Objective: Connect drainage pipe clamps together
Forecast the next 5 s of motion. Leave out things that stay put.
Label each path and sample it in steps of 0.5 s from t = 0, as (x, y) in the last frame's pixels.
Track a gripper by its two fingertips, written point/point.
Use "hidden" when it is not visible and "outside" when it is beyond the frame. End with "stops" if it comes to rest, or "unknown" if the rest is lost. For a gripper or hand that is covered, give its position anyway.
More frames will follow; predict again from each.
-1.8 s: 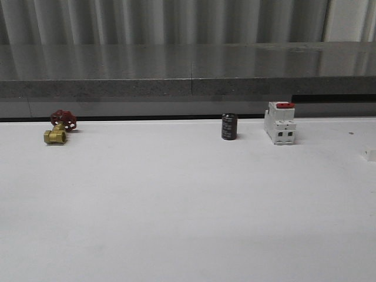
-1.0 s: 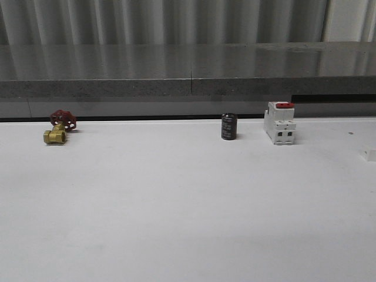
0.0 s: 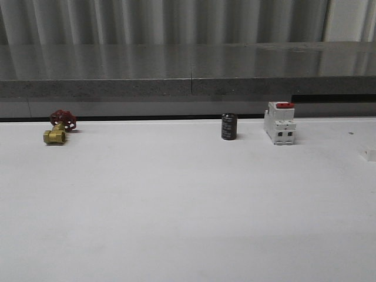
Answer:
white half-ring pipe clamp: hidden hidden hidden hidden hidden hidden hidden (111, 166) (112, 180) (114, 183) (114, 183)
robot's left gripper: outside outside outside outside outside outside (28, 127)/(38, 128) (88, 176)/(98, 178) (89, 184)/(103, 186) (81, 164)/(113, 167) outside

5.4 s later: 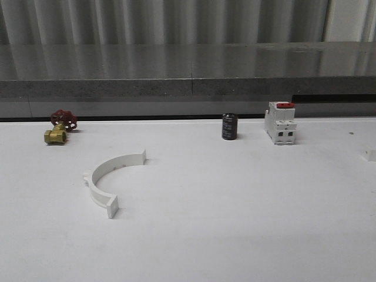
white half-ring pipe clamp: (371, 154) (371, 154) (371, 154) (371, 154) (371, 154) (371, 154) (371, 154) (356, 144) (316, 136) (226, 154) (210, 153)
robot's right gripper: outside outside outside outside outside outside outside outside (321, 136)/(334, 139) (244, 160)/(258, 161) (218, 153)/(232, 153)

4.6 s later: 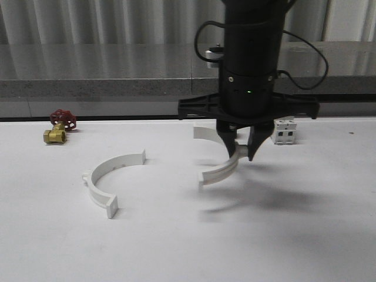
white half-ring pipe clamp: (221, 154) (207, 153) (186, 152) (164, 167) (151, 177) (153, 179) (153, 180) (151, 181) (149, 181) stops
robot's right gripper: (235, 158)/(249, 158) (218, 153)/(233, 154) (202, 155)/(216, 157) (190, 167)/(204, 170) (169, 179)/(183, 181) (173, 181)/(187, 183) (173, 182)/(187, 184) (171, 188)/(184, 190) (170, 187)/(184, 190) (166, 185)/(181, 189) (157, 179)/(187, 184)

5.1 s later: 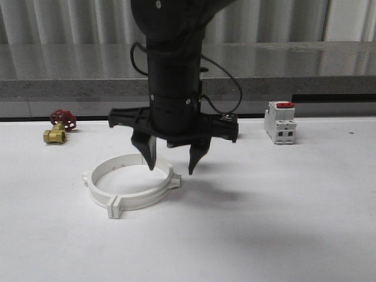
robot's right gripper: (157, 165)/(188, 169) (248, 65)/(282, 61) outside outside outside outside outside outside stops

